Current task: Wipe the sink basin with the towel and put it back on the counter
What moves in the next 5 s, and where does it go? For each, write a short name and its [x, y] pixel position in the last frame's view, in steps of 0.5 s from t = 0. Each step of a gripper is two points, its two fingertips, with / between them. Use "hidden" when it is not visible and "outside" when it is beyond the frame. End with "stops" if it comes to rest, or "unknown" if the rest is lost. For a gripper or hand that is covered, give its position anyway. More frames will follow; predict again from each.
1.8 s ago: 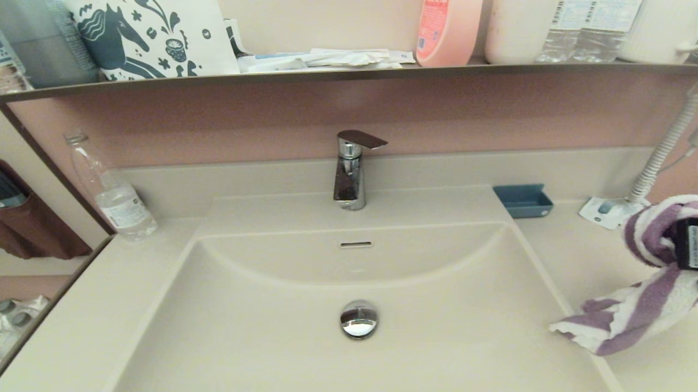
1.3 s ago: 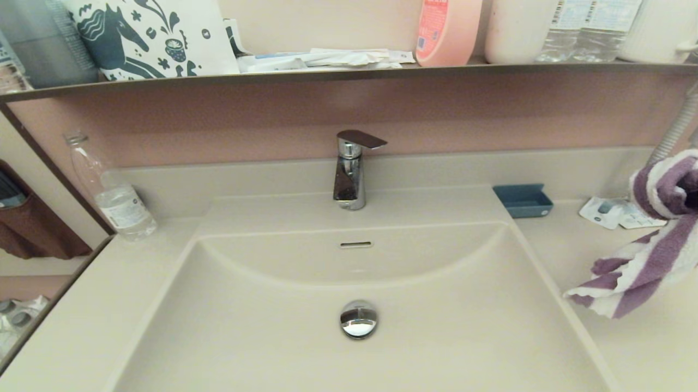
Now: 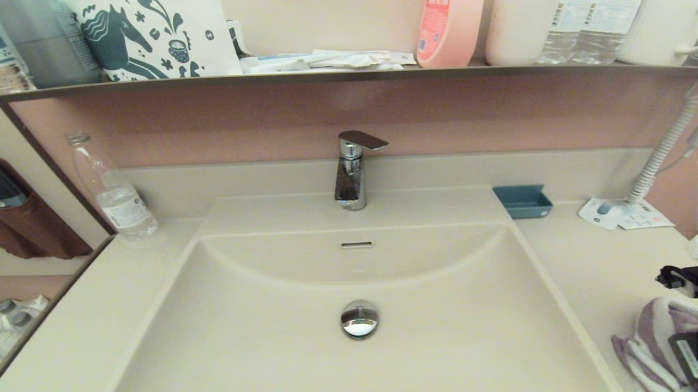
purple and white striped towel: [661, 348] [671, 345] [657, 313] [601, 274] [584, 280] [594, 305] [598, 311] [595, 307] [577, 281] [556, 257] [556, 247]
robot's right gripper: [693, 377]/outside outside [658, 304]/[668, 305] [568, 263]/[576, 264] [534, 270]/[541, 271] [568, 315]/[577, 315] [623, 380]/[634, 379] [588, 333]/[598, 333] [542, 280]/[549, 282] [522, 249]/[528, 252] [543, 238]/[548, 241]

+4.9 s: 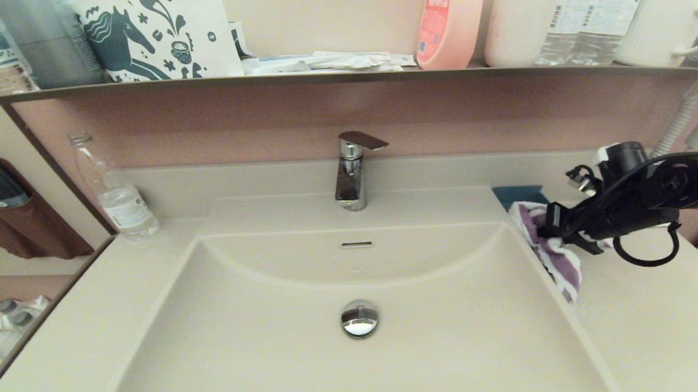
purple and white striped towel: [548, 246] [578, 251] [607, 277] [636, 299] [654, 301] [654, 304] [661, 307] stops
robot's right gripper: [529, 238]/[534, 241] [589, 250]/[595, 254] [615, 304]/[622, 307] [660, 285]/[669, 288] outside outside outside outside/[676, 221] outside outside outside

